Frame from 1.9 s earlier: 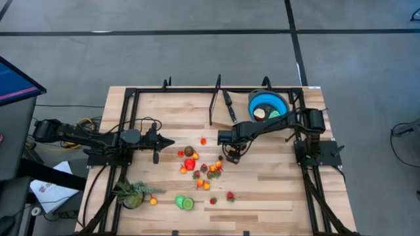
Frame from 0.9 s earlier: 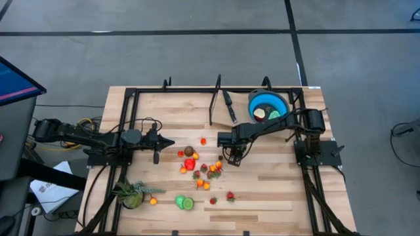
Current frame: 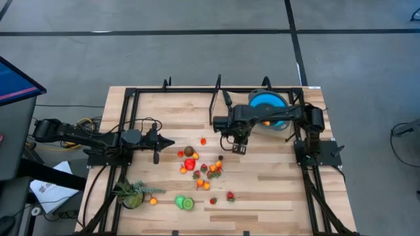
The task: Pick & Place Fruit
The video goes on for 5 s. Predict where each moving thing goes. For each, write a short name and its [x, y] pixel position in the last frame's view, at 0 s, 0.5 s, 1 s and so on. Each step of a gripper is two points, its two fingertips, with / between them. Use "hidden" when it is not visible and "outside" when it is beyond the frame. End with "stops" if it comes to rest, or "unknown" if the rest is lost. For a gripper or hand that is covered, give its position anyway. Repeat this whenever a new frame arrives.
robot's right gripper: [243, 140]/[243, 136] [252, 118]/[253, 115] [260, 104]/[262, 101] [261, 103]/[265, 97] [253, 103]/[255, 99] [240, 122]/[240, 121] [234, 141]/[234, 141] [224, 157]/[224, 156] [222, 163]/[222, 163] [218, 160]/[219, 156] [218, 158]/[220, 151]

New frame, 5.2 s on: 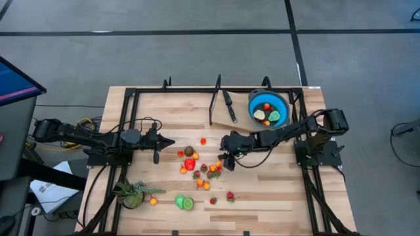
robot's right gripper: [218, 156]/[220, 150] [218, 156]/[219, 150] [218, 155]/[219, 149] [218, 155]/[219, 150] [217, 155]/[219, 149] [218, 155]/[220, 149] [218, 160]/[219, 153] [219, 159]/[220, 154] [220, 159]/[220, 155] [222, 154]/[223, 151] [240, 126]/[242, 123]

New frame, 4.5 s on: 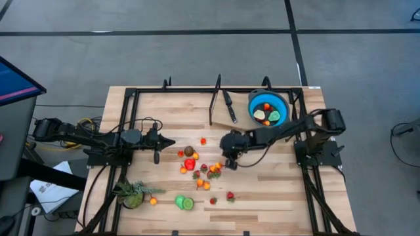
robot's right gripper: [222, 154]/[223, 151] [240, 126]/[242, 123] [259, 107]/[262, 105] [258, 111]/[264, 103] [248, 101]/[252, 95] [242, 115]/[243, 111] [229, 134]/[229, 131] [221, 137]/[222, 134] [219, 139]/[220, 136] [213, 160]/[214, 157] [201, 170]/[202, 166]

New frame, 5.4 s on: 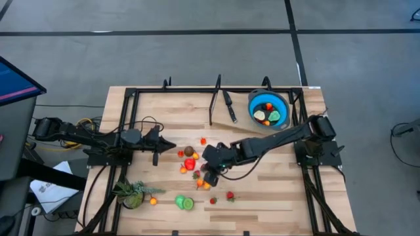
robot's right gripper: [204, 169]/[205, 166] [205, 146]/[205, 146] [205, 136]/[206, 134] [204, 140]/[205, 131] [203, 138]/[205, 129] [202, 140]/[204, 133] [202, 144]/[205, 134] [202, 147]/[206, 136] stops

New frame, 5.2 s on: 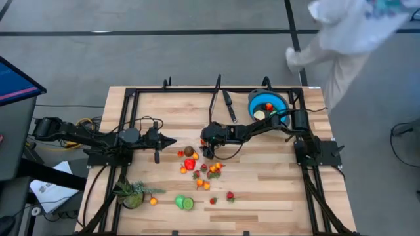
small red fruit: [203, 141] [204, 140] [205, 140] [219, 127] [234, 115] [241, 106] hidden hidden [267, 113] hidden hidden
robot's right gripper: [200, 147]/[203, 136] [200, 146]/[203, 137] [203, 141]/[204, 138] [217, 128]/[218, 125] [233, 117]/[235, 114] [239, 108]/[242, 106] [260, 106]/[263, 105] [262, 109]/[268, 106] [251, 108]/[255, 105] [237, 119]/[238, 118] [226, 125]/[227, 123]

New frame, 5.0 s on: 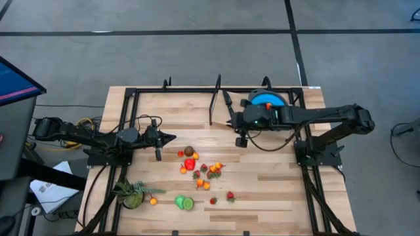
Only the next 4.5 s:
red strawberry: [217, 173] [217, 173] [217, 173] [217, 173] [217, 173] [217, 173] [217, 173] [217, 173] hidden [226, 178]
robot's right gripper: [226, 125]/[227, 123] [216, 134]/[217, 122] [211, 145]/[212, 133] [214, 156]/[215, 145] [217, 165]/[217, 153] [217, 166]/[217, 155] [215, 164]/[216, 153] [212, 164]/[212, 152] [217, 169]/[217, 158] [217, 166]/[218, 155]

